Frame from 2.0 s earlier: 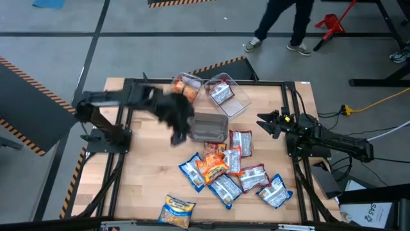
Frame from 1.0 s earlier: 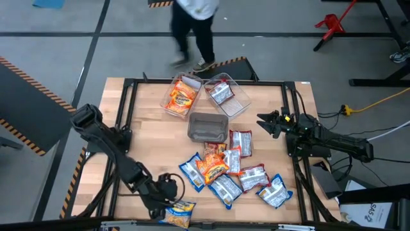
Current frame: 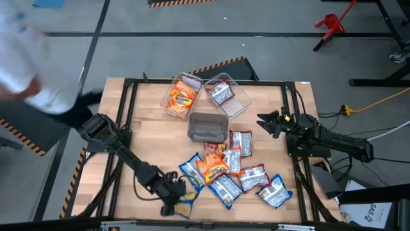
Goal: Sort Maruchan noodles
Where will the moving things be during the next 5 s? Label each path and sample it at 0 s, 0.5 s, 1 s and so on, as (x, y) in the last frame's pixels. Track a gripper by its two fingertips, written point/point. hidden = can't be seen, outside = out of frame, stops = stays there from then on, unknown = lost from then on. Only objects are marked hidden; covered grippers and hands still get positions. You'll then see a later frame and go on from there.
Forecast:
blue and yellow noodle packet: (181, 203) (180, 186) (179, 173) (179, 173) (180, 172) (184, 174) (189, 177) (198, 176) (209, 163) (222, 132) (206, 120)
blue and white noodle packet: (194, 172) (195, 167) (195, 163) stops
robot's left gripper: (177, 193)/(177, 197) (180, 167)/(181, 171) (167, 159)/(170, 163) (162, 163)/(169, 169) (165, 163)/(172, 167) (173, 167)/(176, 169) (179, 173)/(179, 173) (189, 176)/(189, 176) (199, 160)/(199, 160) (211, 131)/(211, 131) (199, 122)/(199, 122)

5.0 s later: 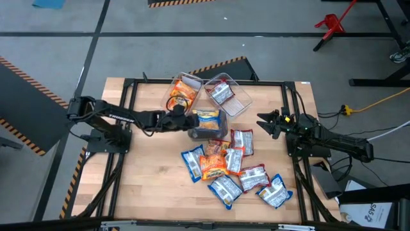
robot's left gripper: (199, 122)/(199, 122) (195, 122)/(195, 122) (196, 124)/(196, 124) (197, 125)/(198, 125) (196, 123)/(199, 123) (199, 143)/(200, 144) (190, 150)/(192, 154) (187, 150)/(191, 158) (190, 152)/(193, 159) (192, 161)/(193, 167) (192, 167)/(193, 170)

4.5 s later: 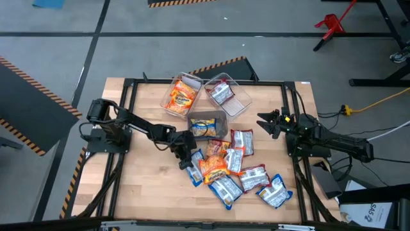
blue and white noodle packet: (197, 167) (198, 160) (199, 152) (201, 138) (206, 119) (204, 123) stops
robot's left gripper: (192, 161)/(193, 167) (192, 167)/(193, 170) (193, 160)/(195, 162) (196, 124)/(199, 125) (201, 120)/(203, 120) (198, 123)/(201, 124) (199, 126)/(203, 127) (199, 124)/(202, 125) (200, 126)/(204, 126) stops

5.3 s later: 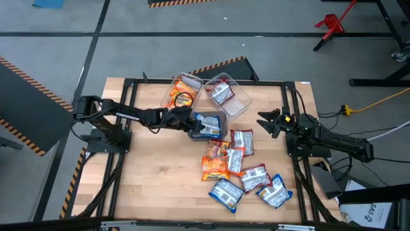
robot's left gripper: (199, 126)/(205, 127) (190, 126)/(196, 126) (197, 113)/(202, 114) (202, 109)/(208, 113) (212, 115)/(216, 121) (203, 119)/(206, 126) (190, 118)/(194, 125) (196, 120)/(200, 127) (216, 118)/(220, 124) (194, 114)/(198, 121) (197, 124)/(202, 130)

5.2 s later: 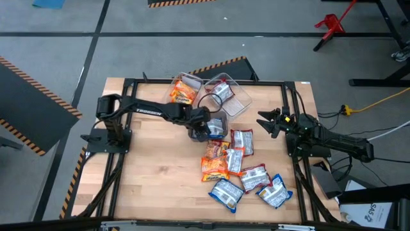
blue and white noodle packet: (211, 127) (214, 123) (216, 121) (217, 122) stops
orange noodle packet: (215, 168) (215, 168) (215, 168) (215, 168) (215, 168) (215, 168) (215, 168) (215, 168) (215, 173) (215, 175) (213, 177)
robot's left gripper: (200, 124)/(204, 130) (210, 120)/(214, 125) (217, 117)/(222, 123) (221, 118)/(225, 123) (221, 117)/(225, 122) (212, 129)/(215, 135) (208, 151)/(209, 157) (205, 155)/(207, 163) (209, 164)/(210, 172) (207, 167)/(209, 174) (204, 175)/(205, 176)

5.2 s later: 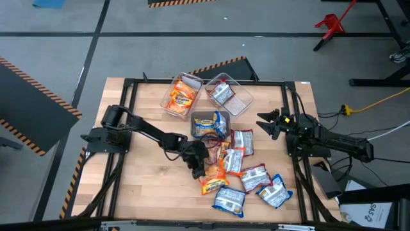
orange noodle packet: (213, 178) (209, 162) (205, 146) (199, 127) (189, 101) (181, 82) (177, 89) (174, 96) (175, 98) (177, 99) (178, 100)
robot's left gripper: (205, 175)/(205, 175) (205, 170)/(205, 170) (202, 148)/(202, 148) (196, 128)/(197, 128) (189, 95)/(189, 95) (177, 81)/(177, 81) (178, 86)/(178, 86) (170, 92)/(170, 93) (173, 98)/(173, 98) (177, 95)/(177, 96) (177, 102)/(177, 102)
robot's right gripper: (256, 122)/(257, 115) (256, 122)/(257, 115) (256, 122)/(257, 115) (256, 122)/(257, 115) (256, 122)/(257, 115) (258, 115)/(260, 109) (258, 113)/(261, 108) stops

